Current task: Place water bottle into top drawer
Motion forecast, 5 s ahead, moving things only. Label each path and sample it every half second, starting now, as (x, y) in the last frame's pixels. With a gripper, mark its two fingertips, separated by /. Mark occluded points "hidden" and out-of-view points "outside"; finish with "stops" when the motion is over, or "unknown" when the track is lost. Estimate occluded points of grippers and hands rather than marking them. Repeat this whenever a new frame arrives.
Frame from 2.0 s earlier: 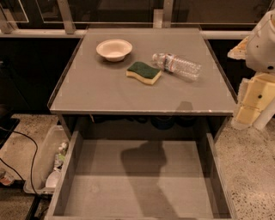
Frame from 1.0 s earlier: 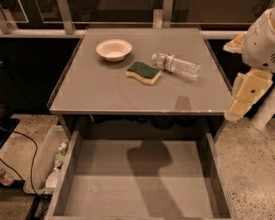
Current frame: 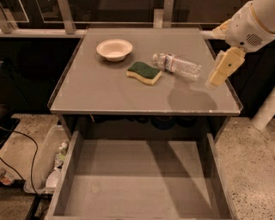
clear plastic water bottle: (177, 66) (177, 66) (177, 66) (177, 66) (177, 66) (177, 66) (177, 66) (177, 66) (174, 67) stops
robot gripper: (210, 86)/(211, 34) (208, 85)/(210, 32) (202, 84)/(207, 31) (189, 78)/(197, 31) (179, 73)/(188, 34) (173, 79)/(186, 43) (167, 84)/(183, 52) (167, 83)/(182, 53) (168, 79)/(180, 57) (170, 75)/(178, 61) (171, 74)/(178, 61)

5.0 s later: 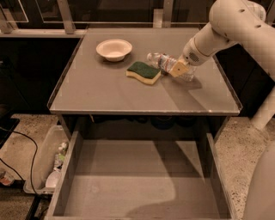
clear plastic water bottle: (172, 67) (175, 68) (182, 68) (189, 70) (198, 76) (201, 86) (199, 94) (189, 116) (182, 137) (175, 141) (169, 145)
robot gripper: (171, 74)/(178, 61) (174, 75)/(181, 62) (181, 76)/(189, 61) (189, 79)/(197, 63) (199, 87)/(206, 68) (202, 98)/(209, 78) (200, 106)/(207, 86) (190, 129)/(197, 109) (183, 150)/(189, 130) (176, 153)/(182, 134) (171, 157)/(177, 138)

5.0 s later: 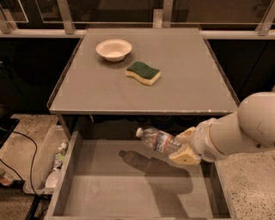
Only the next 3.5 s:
clear plastic water bottle: (169, 145) (160, 155) (157, 155) (155, 154) (154, 155) (154, 155) (153, 157) (152, 160)
robot gripper: (171, 157)/(177, 138) (161, 166)/(167, 148) (157, 165)/(165, 148) (155, 164)/(163, 147) (154, 165)/(162, 149) (154, 165)/(162, 149) (152, 168)/(160, 150) (151, 170)/(159, 151)

